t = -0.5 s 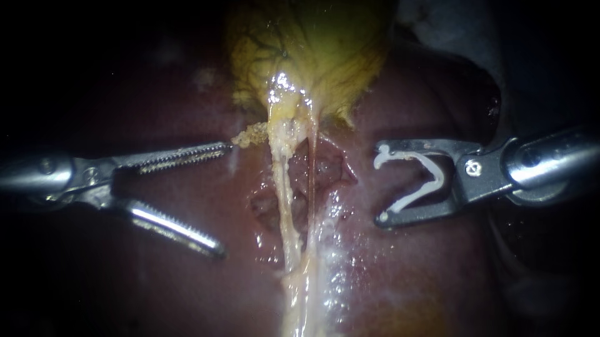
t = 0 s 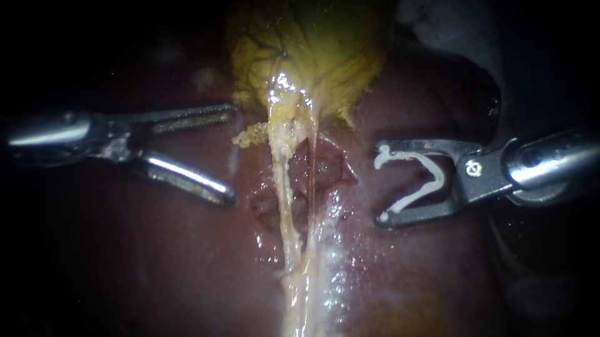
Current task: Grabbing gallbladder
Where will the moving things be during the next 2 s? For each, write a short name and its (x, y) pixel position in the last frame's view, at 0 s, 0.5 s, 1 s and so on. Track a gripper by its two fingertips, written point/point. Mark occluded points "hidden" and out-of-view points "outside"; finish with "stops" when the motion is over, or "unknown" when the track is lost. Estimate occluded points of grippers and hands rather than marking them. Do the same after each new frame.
yellow-green gallbladder: (309, 58) (309, 58) (309, 58) (307, 54) (299, 49)
left gripper: (236, 110)/(233, 198) (263, 106)/(263, 164) (270, 133)/(269, 144) (260, 120)/(258, 130) (234, 95)/(232, 108)

